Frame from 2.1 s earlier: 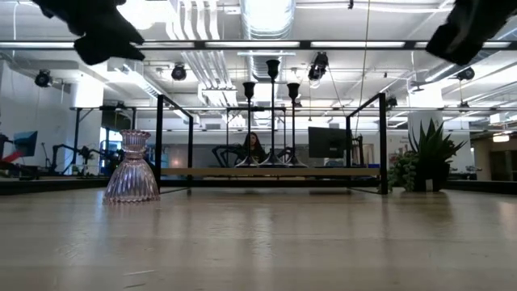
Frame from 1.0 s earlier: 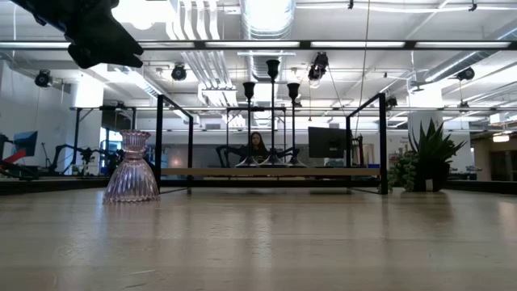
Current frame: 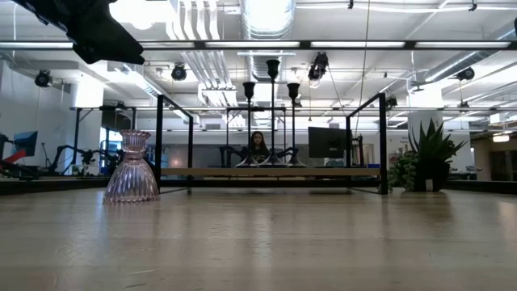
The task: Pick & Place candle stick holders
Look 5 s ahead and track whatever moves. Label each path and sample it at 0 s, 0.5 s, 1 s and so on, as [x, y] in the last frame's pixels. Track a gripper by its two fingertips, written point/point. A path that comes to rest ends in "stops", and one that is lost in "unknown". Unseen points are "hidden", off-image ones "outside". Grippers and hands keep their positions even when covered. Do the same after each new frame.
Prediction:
pink ribbed glass candlestick holder: hidden hidden hidden [480, 115] [407, 96] [342, 97] [333, 120] [329, 135] [330, 141] [331, 146] [329, 148]
robot's right gripper: outside outside outside outside [390, 52]/[389, 53] [345, 76]/[344, 76] [335, 103]/[335, 103] [329, 118]/[329, 118] [331, 122]/[331, 122] [333, 130]/[333, 130] [332, 133]/[332, 133]

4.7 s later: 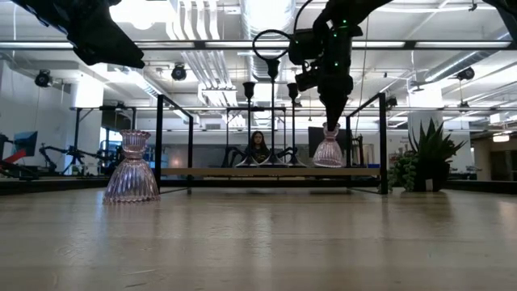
robot's left gripper: [143, 59]/[142, 49] [143, 59]/[142, 49] [143, 59]/[142, 49] [143, 60]/[142, 49] [143, 60]/[142, 49] [143, 59]/[142, 49] [143, 59]/[142, 49] [145, 52]/[144, 40] [146, 52]/[145, 41] [146, 37]/[144, 21] [145, 67]/[137, 55]
robot's right gripper: [331, 130]/[331, 130] [332, 134]/[332, 134] [330, 134]/[330, 135] [330, 133]/[330, 135] [332, 123]/[332, 125] [344, 74]/[343, 81] [449, 46]/[448, 47] outside outside outside outside

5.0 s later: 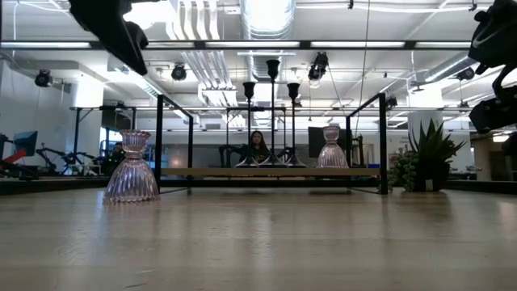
pink ribbed glass candlestick holder: [132, 169] [132, 169] [132, 169] [132, 167] [143, 149] [201, 112] [208, 124] [209, 138] [210, 145] stops
robot's left gripper: [145, 67]/[137, 55] [137, 98]/[128, 93] [132, 126]/[121, 125] [137, 145]/[129, 146] [145, 115]/[143, 114] [197, 88]/[196, 88] [205, 104]/[205, 104] [207, 120]/[207, 120] [207, 128]/[207, 128] stops

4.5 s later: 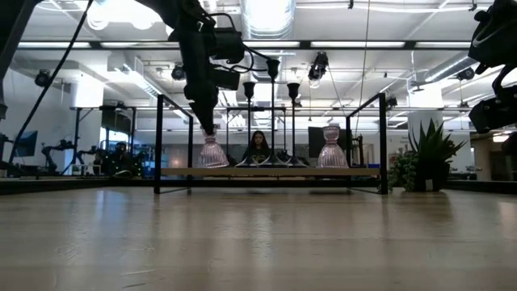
robot's left gripper: [210, 131]/[210, 131] [210, 131]/[210, 131] [209, 131]/[209, 131] [209, 130]/[209, 131] [211, 129]/[211, 129] [213, 125]/[212, 125] [197, 102]/[197, 100] [177, 30]/[177, 23] outside outside outside

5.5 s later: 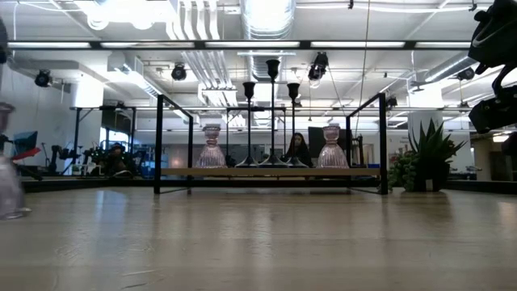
pink ribbed glass candlestick holder: [0, 165] [19, 164] [23, 164] [29, 163] [89, 149] [162, 132] [228, 118] [263, 119] [275, 128] [275, 137] [276, 141]
robot's left gripper: outside outside [26, 132]/outside [47, 139]/[22, 123] [73, 147]/[61, 137] [127, 121]/[125, 112] [251, 103]/[261, 99] [274, 111]/[286, 108] [271, 112]/[283, 109] [269, 125]/[280, 123] [273, 127]/[284, 125]

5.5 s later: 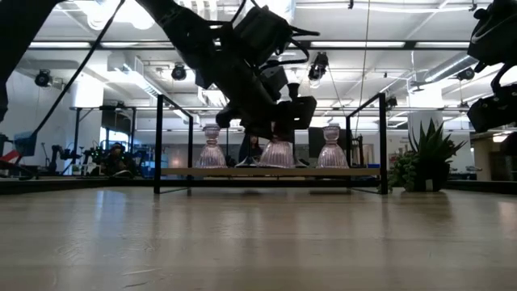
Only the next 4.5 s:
robot's left gripper: [276, 137]/[287, 137] [274, 138]/[285, 138] [273, 141]/[283, 141] [269, 143]/[280, 143] [270, 144]/[282, 144] [271, 144]/[283, 144] [268, 147]/[286, 146] [266, 147]/[290, 146] [266, 133]/[291, 130] [266, 109]/[290, 105]

